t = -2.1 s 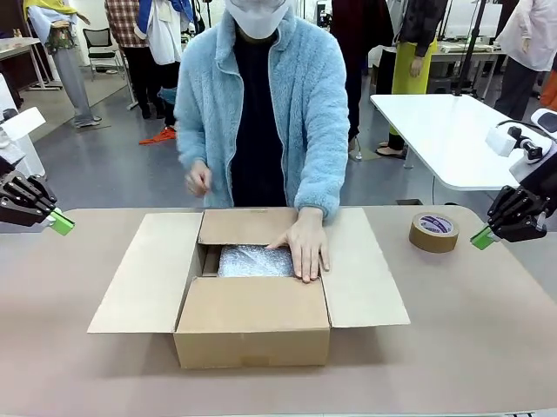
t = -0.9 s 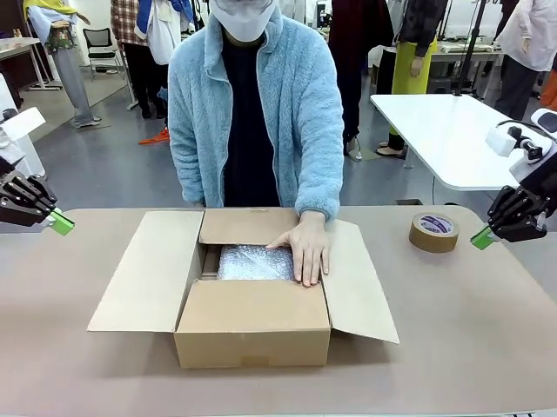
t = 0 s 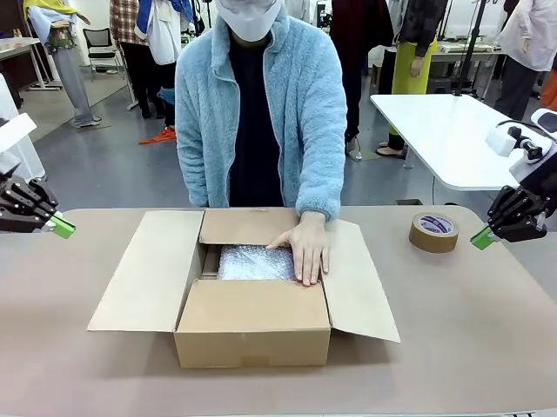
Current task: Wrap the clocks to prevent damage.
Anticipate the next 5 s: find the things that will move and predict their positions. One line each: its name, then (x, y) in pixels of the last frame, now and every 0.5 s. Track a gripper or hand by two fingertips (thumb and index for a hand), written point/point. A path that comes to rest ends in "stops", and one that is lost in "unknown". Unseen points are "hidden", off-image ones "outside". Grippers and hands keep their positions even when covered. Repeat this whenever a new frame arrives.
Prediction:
brown cardboard box: (250, 286) (250, 286) (250, 286) (250, 286) (250, 285) (252, 283) (253, 280) (260, 279) (274, 282) (277, 286) (277, 285)
hand on the right: (266, 248)/(299, 279) (266, 248)/(299, 279) (266, 249)/(299, 279) (267, 250)/(298, 279) (268, 251)/(297, 280) (267, 250)/(297, 280) (267, 250)/(296, 280) (266, 250)/(295, 280) (266, 250)/(294, 280) (266, 251)/(294, 280) (268, 235)/(290, 262)
robot's left gripper: (72, 235)/(72, 234) (92, 262)/(92, 262) (106, 283)/(106, 283) (102, 278)/(102, 278) (102, 278)/(102, 278) (131, 284)/(131, 284) (153, 253)/(153, 253) (165, 245)/(165, 244) (197, 247)/(197, 247) (217, 292)/(217, 291) (211, 278)/(211, 278)

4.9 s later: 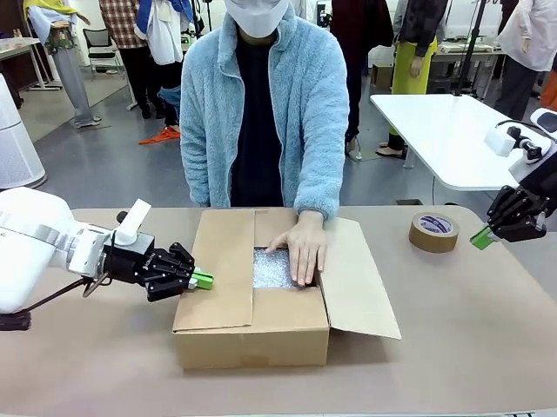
brown cardboard box: (277, 286) (278, 283) (278, 283) (278, 283) (278, 283) (278, 283) (278, 283) (278, 283) (278, 283) (276, 279) (266, 279)
hand on the right: (266, 251)/(294, 280) (291, 207)/(299, 224) (322, 211)/(326, 222) outside outside (332, 213)/(335, 223) (333, 213)/(336, 223) (333, 212)/(337, 222) (333, 212)/(337, 222) outside outside
robot's left gripper: (213, 283)/(213, 283) (202, 267)/(202, 267) stops
robot's right gripper: (478, 244)/(478, 244) (478, 244)/(478, 244) (478, 244)/(478, 244) (478, 244)/(478, 244) (478, 244)/(478, 244) (478, 244)/(478, 244) (462, 266)/(462, 266) (408, 279)/(408, 280) (374, 269)/(374, 269) (369, 262)/(369, 262) (337, 254)/(337, 255)

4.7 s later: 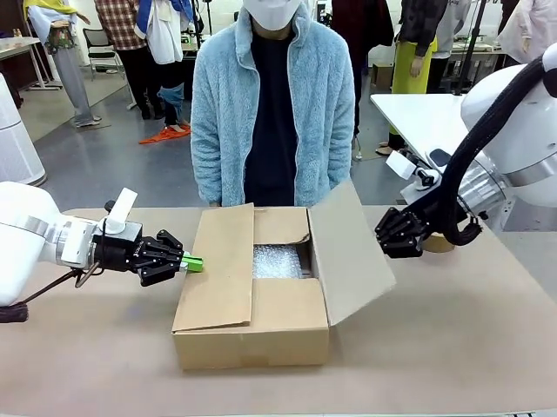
brown cardboard box: (275, 278) (259, 280) (253, 285) stops
roll of brown packing tape: (433, 232) (433, 232) (433, 232) (433, 232) (429, 231) (378, 205) (294, 158) (262, 154) (250, 185) (250, 209) (250, 216)
hand on the left: (220, 216)/(217, 226) (220, 216)/(217, 226) (220, 216)/(217, 226) (221, 215)/(218, 225) (226, 212)/(223, 222) (246, 182)/(245, 193) (270, 139)/(273, 149) (251, 137)/(258, 148) (238, 214)/(240, 227) (242, 289)/(238, 305) (248, 332)/(243, 352)
hand on the right: outside (333, 212)/(337, 222) (334, 211)/(337, 222) outside outside (377, 193)/(387, 201) (302, 148)/(299, 159) (270, 142)/(268, 153) (253, 163)/(261, 178) (249, 183)/(263, 199) (250, 194)/(263, 208)
robot's right gripper: (360, 260)/(360, 260) (324, 245)/(324, 245) (305, 258)/(305, 258) stops

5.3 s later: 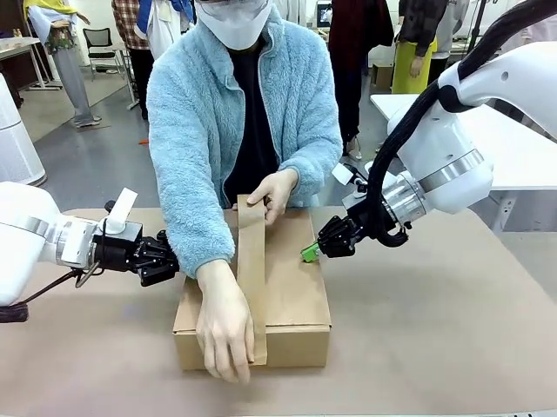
roll of brown packing tape: (251, 221) (251, 221) (252, 212) (250, 193) (253, 192) (256, 196) (257, 209) (259, 204) (299, 202) (391, 217) (446, 227)
hand on the left: (252, 358)/(245, 381) (281, 320)/(262, 347) (281, 318)/(263, 351) (280, 319)/(263, 352) (281, 317)/(263, 351) (280, 318)/(261, 356) (280, 288)/(268, 323) (276, 225)/(279, 246) (266, 204)/(273, 219) (255, 201)/(256, 211) (237, 202)/(235, 211)
hand on the right: (250, 202)/(264, 214) (249, 202)/(264, 214) (246, 184)/(259, 201) (247, 167)/(259, 183) (250, 168)/(259, 183) (255, 179)/(262, 189) (257, 197)/(264, 206) (260, 193)/(267, 203) (299, 192)/(306, 203) (382, 206)/(392, 212) (408, 212)/(418, 217)

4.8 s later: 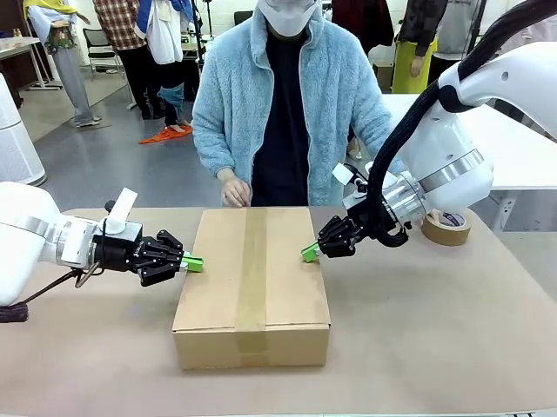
brown cardboard box: (252, 288) (252, 288) (252, 288) (252, 288) (252, 288) (252, 288) (248, 275) (242, 238) (290, 189) (370, 141) (407, 128)
hand on the left: (248, 199)/(245, 207) (221, 208)/(218, 216) (200, 215)/(197, 224) (205, 211)/(201, 220) (205, 200)/(201, 209) (203, 202)/(197, 218) (204, 199)/(195, 220) (210, 170)/(199, 189) (244, 142)/(241, 157) (307, 119)/(316, 127) (365, 116)/(380, 122)
hand on the right: (433, 214)/(444, 217) (372, 210)/(379, 217) (323, 207)/(327, 216) (324, 207)/(329, 215) (329, 204)/(335, 211) (321, 204)/(327, 221) (306, 197)/(314, 222) (298, 172)/(308, 193) (316, 141)/(325, 158) (344, 109)/(357, 117) (365, 103)/(379, 107)
robot's left gripper: (203, 265)/(203, 265) (203, 265)/(203, 265) (202, 265)/(202, 265) (150, 232)/(150, 232) (89, 202)/(89, 202) (53, 199)/(53, 199) (58, 200)/(59, 199) (58, 199)/(58, 199) (40, 210)/(62, 181) (47, 213)/(64, 190) (38, 216)/(64, 182)
robot's right gripper: (302, 259)/(302, 259) (302, 259)/(302, 259) (302, 259)/(302, 259) (346, 224)/(346, 225) (398, 201)/(398, 201) (406, 194)/(406, 195) stops

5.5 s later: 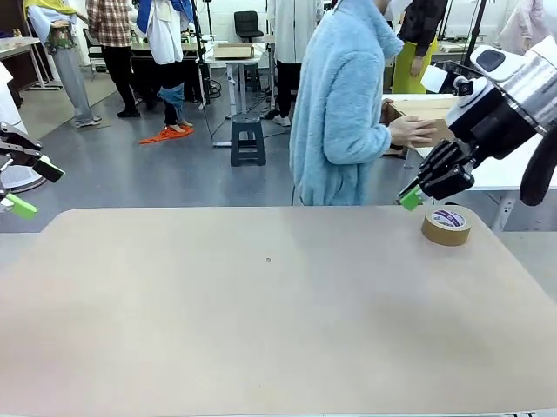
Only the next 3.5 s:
brown cardboard box: (433, 123) (466, 125) (481, 134) (483, 136) stops
hand on the left: (417, 118)/(436, 122) (452, 117)/(466, 123) (459, 129)/(472, 142) (459, 132)/(472, 146) stops
hand on the right: (386, 102)/(399, 106) (420, 103)/(431, 108) (427, 117)/(437, 118) (427, 120)/(437, 120) (427, 119)/(437, 118) stops
robot's left gripper: (37, 215)/(63, 181) (32, 210)/(57, 177) (32, 210)/(57, 178) (32, 211)/(57, 178) (19, 183)/(39, 157) (2, 160)/(21, 145) stops
robot's right gripper: (408, 187)/(412, 212) (421, 201)/(426, 230) (426, 198)/(430, 227) (428, 198)/(432, 226) (448, 167)/(444, 179) (468, 147)/(464, 153) (466, 151)/(462, 157) (467, 151)/(463, 157)

